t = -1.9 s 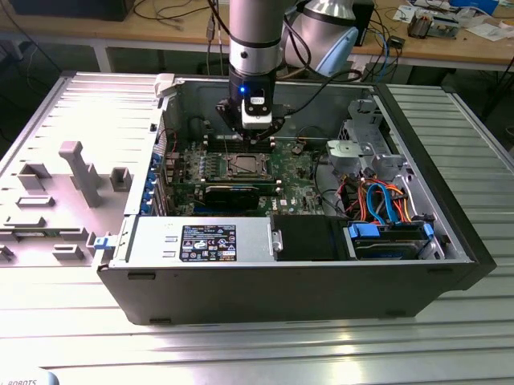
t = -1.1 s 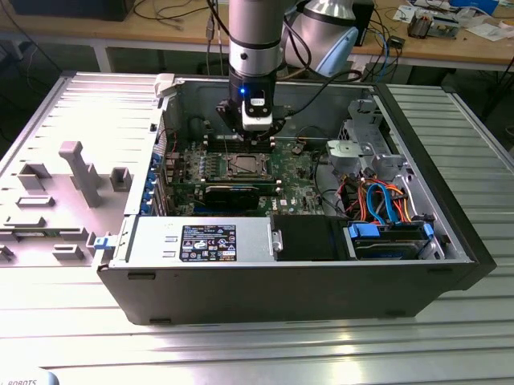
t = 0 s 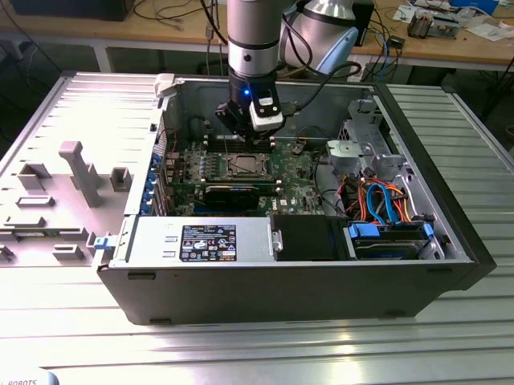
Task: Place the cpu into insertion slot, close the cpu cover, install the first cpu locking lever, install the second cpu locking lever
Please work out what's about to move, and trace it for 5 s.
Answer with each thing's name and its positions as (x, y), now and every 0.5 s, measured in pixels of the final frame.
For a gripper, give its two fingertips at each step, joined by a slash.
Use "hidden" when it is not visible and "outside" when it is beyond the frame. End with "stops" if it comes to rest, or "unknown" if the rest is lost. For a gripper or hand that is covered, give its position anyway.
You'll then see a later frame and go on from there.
gripper: (250, 151)/(249, 151) (249, 151)/(249, 150) (247, 151)/(247, 151) (244, 151)/(244, 151) (243, 151)/(243, 151) (243, 151)/(243, 151) (243, 151)/(243, 151) (240, 151)/(240, 151) stops

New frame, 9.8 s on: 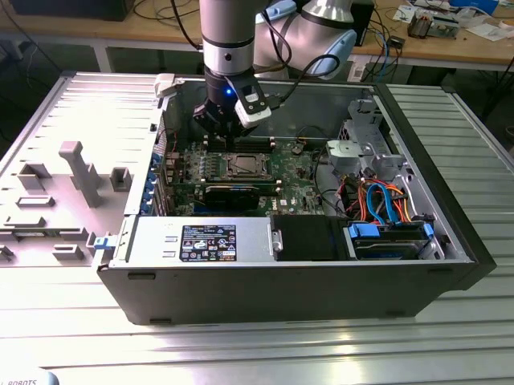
gripper: (230, 149)/(230, 149) (230, 148)/(230, 148) (230, 148)/(230, 148) (229, 148)/(229, 148) (227, 148)/(227, 148) (224, 148)/(223, 148) (222, 148)/(222, 148) (220, 148)/(220, 148) (219, 146)/(218, 146) (218, 143)/(218, 143) (218, 140)/(218, 140)

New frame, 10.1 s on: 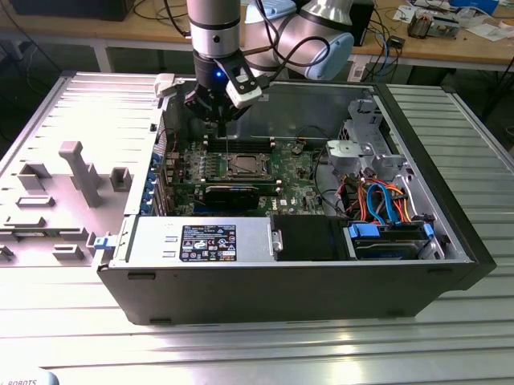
metal CPU locking lever: (227, 143) (228, 142) (230, 142) (239, 145) stops
gripper: (222, 135)/(222, 135) (223, 135)/(223, 135) (225, 136)/(224, 136) (226, 136)/(226, 136) (227, 137)/(226, 137) (228, 139)/(227, 139) (232, 141)/(232, 141) (233, 142)/(233, 142) (236, 142)/(236, 142) stops

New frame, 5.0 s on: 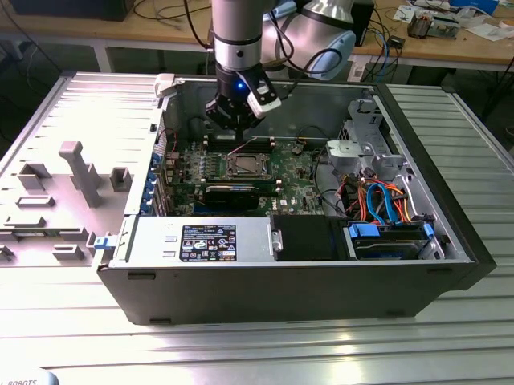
gripper: (239, 142)/(238, 142) (241, 143)/(240, 143) (243, 143)/(243, 143) (245, 143)/(244, 143) (248, 144)/(247, 144) (250, 145)/(249, 145) (251, 145)/(251, 145) (251, 146)/(251, 146) stops

